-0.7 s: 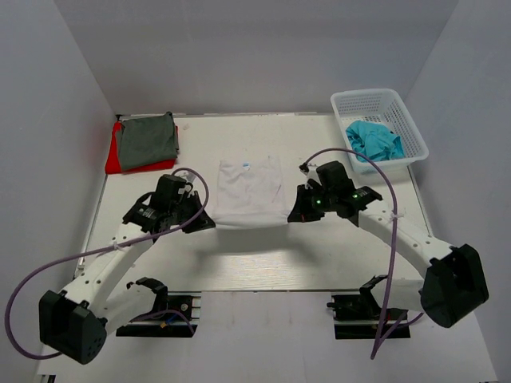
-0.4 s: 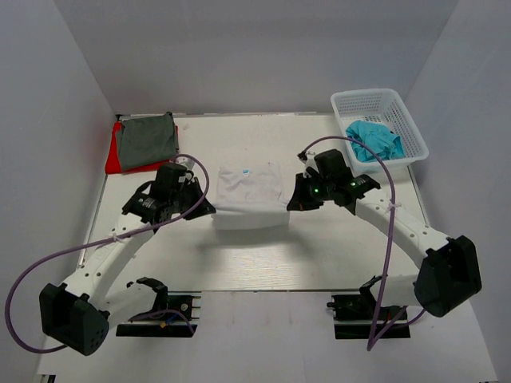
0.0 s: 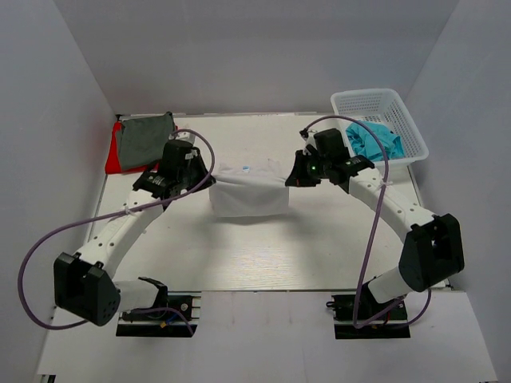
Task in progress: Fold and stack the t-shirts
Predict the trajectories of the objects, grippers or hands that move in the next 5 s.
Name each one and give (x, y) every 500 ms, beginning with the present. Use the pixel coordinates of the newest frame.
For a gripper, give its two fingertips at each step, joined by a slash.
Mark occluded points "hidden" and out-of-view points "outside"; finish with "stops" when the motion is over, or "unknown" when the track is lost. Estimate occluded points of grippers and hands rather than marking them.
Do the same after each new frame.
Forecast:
white t-shirt: (250, 190) (253, 183) (253, 168) (253, 166) (252, 166) (254, 170) stops
robot's left gripper: (213, 180)/(213, 180) (217, 167)/(217, 167) (219, 150)/(219, 150) (210, 148)/(229, 139) (232, 154)/(249, 146) (236, 185)/(252, 177) (221, 162)/(241, 155) (233, 153)/(251, 147) (224, 157)/(241, 150) (209, 152)/(230, 146) (212, 175)/(231, 169)
robot's right gripper: (287, 183)/(287, 183) (288, 170)/(288, 170) (285, 147)/(285, 147) (277, 141)/(295, 145) (266, 159)/(282, 161) (268, 176)/(283, 179) (269, 170)/(286, 169) (251, 165)/(265, 165) (258, 169)/(271, 171) (263, 149)/(280, 147) (285, 162)/(306, 164)

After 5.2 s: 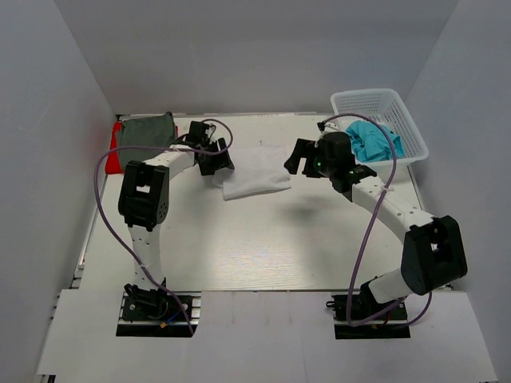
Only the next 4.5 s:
white t-shirt: (252, 171) (249, 165) (221, 147) (187, 129) (168, 126) (156, 126) (147, 132) (141, 137) stops
robot's left gripper: (219, 173)/(234, 168) (232, 166)/(232, 166) (207, 132)/(207, 132) (174, 107)/(174, 107) (159, 103)/(159, 103) (131, 108)/(131, 108) (120, 126)/(121, 126) (108, 134)/(132, 130) (150, 118)/(173, 113) (208, 164)/(231, 163)
robot's right gripper: (286, 164)/(307, 166) (294, 165)/(316, 169) (299, 171)/(321, 176) (299, 172)/(321, 176) (299, 172)/(321, 177) (295, 173)/(317, 177) (290, 170)/(312, 175) (289, 173)/(310, 176) (293, 181)/(315, 184) (306, 194)/(327, 196)

